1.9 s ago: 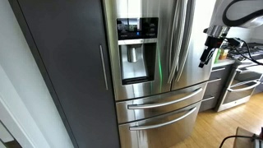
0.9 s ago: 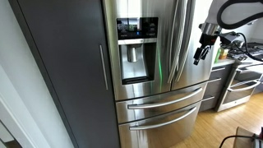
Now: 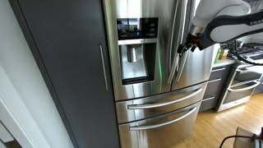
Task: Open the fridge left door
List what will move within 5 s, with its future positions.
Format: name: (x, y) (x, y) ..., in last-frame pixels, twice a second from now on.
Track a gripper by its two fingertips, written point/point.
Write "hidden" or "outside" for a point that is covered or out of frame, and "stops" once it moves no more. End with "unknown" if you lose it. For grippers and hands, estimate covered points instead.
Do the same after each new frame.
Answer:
gripper: (192, 51)/(181, 56) (187, 52)/(176, 57) (187, 51)/(176, 56) (186, 51)/(175, 56) (183, 48)/(173, 53) (182, 46)/(171, 51) (180, 47)/(170, 51) (177, 48)/(173, 49) stops

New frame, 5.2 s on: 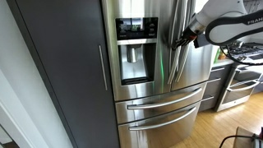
stainless steel fridge door with dispenser: (141, 45) (140, 45) (140, 46) (140, 46) (140, 46) (141, 46) (143, 48) (144, 49) (144, 50) (144, 51) (143, 53)
gripper: (176, 49)/(173, 50) (177, 49)/(173, 50) (177, 50)/(173, 50) (176, 50)/(173, 50) (176, 49)/(173, 50) (178, 50)/(174, 51) (181, 54)/(177, 55) (184, 61)/(172, 66) (184, 62)/(171, 68) (184, 63)/(170, 69) (183, 67)/(167, 73)

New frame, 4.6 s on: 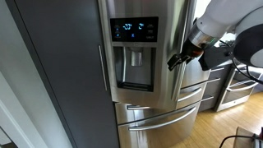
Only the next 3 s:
gripper: (184, 63)/(170, 69) (183, 68)/(167, 74) (181, 71)/(165, 78) (185, 71)/(169, 79) (202, 72)/(190, 82) (226, 52)/(212, 64) (235, 34)/(218, 44)

